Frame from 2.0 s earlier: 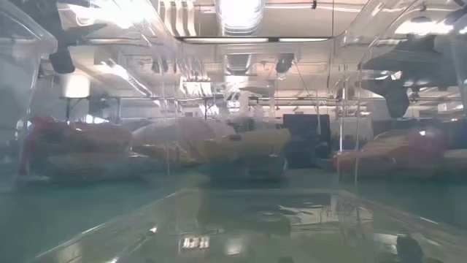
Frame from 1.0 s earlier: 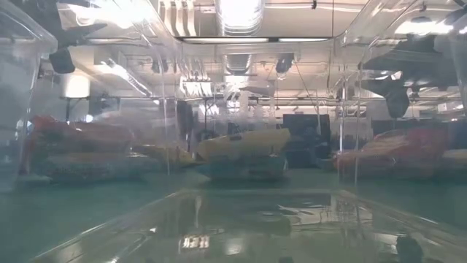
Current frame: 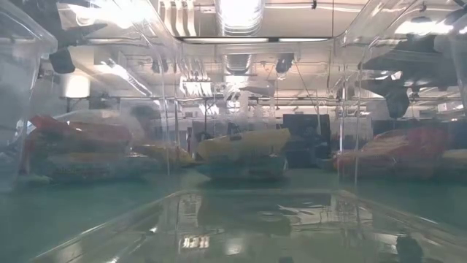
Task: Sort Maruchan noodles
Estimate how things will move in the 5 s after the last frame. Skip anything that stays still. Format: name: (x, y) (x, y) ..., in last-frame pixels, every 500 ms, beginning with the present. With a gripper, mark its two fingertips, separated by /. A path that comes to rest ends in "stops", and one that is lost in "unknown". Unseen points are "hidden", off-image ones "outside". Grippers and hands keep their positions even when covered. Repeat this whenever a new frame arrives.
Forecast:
left gripper: (107, 25)/(92, 6) (107, 25)/(92, 6) (107, 25)/(92, 6) (107, 25)/(92, 6) (107, 27)/(92, 7) (106, 24)/(90, 5) (98, 15)/(82, 0) (101, 28)/(95, 11) (108, 38)/(109, 23) (109, 57)/(121, 57) (117, 84)/(127, 83)

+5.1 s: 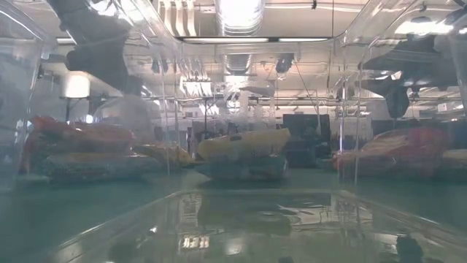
red noodle packet: (79, 137) (79, 137) (79, 137) (79, 137) (79, 137) (77, 137) (73, 142) (71, 152) (69, 158) stops
left gripper: (119, 89)/(128, 88) (101, 117)/(121, 107) (97, 121)/(115, 115) (95, 126)/(111, 123) (98, 134)/(114, 133) (100, 141)/(114, 139) (96, 145)/(109, 144) (90, 150)/(105, 148) (87, 151)/(104, 150) (76, 151)/(95, 149) (58, 150)/(80, 148)

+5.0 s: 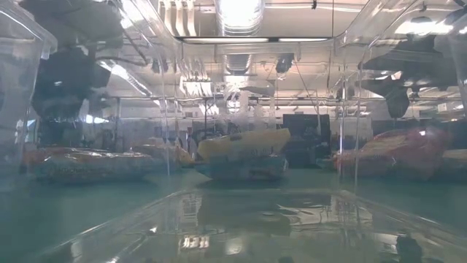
red noodle packet: (69, 159) (77, 159) (117, 159) (119, 159) (121, 159) (123, 159) (132, 159) (139, 159) (143, 158) (147, 151) (152, 137)
blue noodle packet: (98, 167) (99, 167) (110, 167) stops
left gripper: (58, 150)/(80, 148) (64, 153)/(82, 152) (104, 155)/(125, 153) (82, 153)/(106, 151) (70, 154)/(100, 151) (64, 157)/(102, 153) (75, 160)/(125, 153) (86, 163)/(139, 154) (93, 163)/(140, 154) (101, 157)/(142, 146) (116, 143)/(148, 127)

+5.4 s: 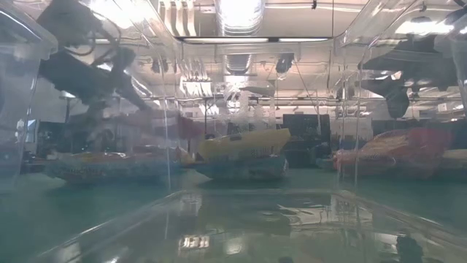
red noodle packet: (157, 126) (152, 70) (153, 37) hidden hidden hidden (26, 9) (13, 18) (7, 35) (17, 67) (10, 93)
clear plastic bin: (18, 99) (18, 99) (18, 99) (18, 99) (18, 99) (18, 99) (18, 99) (24, 100) (27, 101) (34, 101) (35, 101)
left gripper: (128, 131)/(152, 113) (138, 79)/(149, 59) (135, 30)/(139, 15) (120, 6)/(124, 0) outside outside outside outside outside outside outside

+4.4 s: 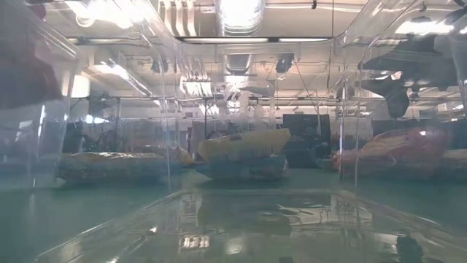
red noodle packet: (18, 62) (11, 88) (6, 107) (6, 119) (7, 123) stops
left gripper: outside outside outside outside outside outside (113, 22)/(122, 15) (128, 56)/(138, 48) (140, 72)/(151, 63) (153, 69)/(168, 63) (172, 76)/(185, 67)
right gripper: (360, 84)/(359, 67) (360, 84)/(359, 67) (360, 84)/(359, 67) (360, 84)/(359, 67) (360, 84)/(359, 67) (360, 84)/(359, 67) (360, 84)/(359, 67) (360, 84)/(359, 67) (359, 88)/(355, 73) (360, 91)/(358, 75) (364, 94)/(361, 77)

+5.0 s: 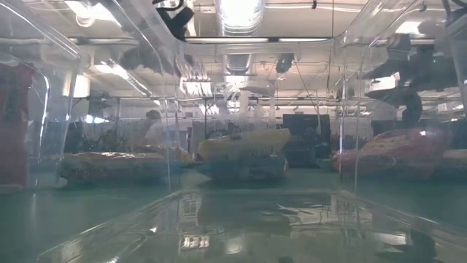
left gripper: (172, 76)/(185, 67) (206, 80)/(222, 69) (225, 88)/(246, 75) (219, 111)/(240, 97) (217, 132)/(233, 121) (216, 143)/(231, 133) (214, 150)/(229, 138) (214, 155)/(228, 143) (215, 156)/(228, 147) stops
right gripper: (364, 94)/(361, 77) (364, 83)/(362, 68) (358, 85)/(355, 72) (347, 107)/(338, 98) (331, 122)/(320, 113) (309, 130)/(296, 120) (295, 141)/(285, 129) (284, 150)/(277, 137) (281, 154)/(275, 143) (280, 155)/(275, 146) (277, 156)/(273, 148)

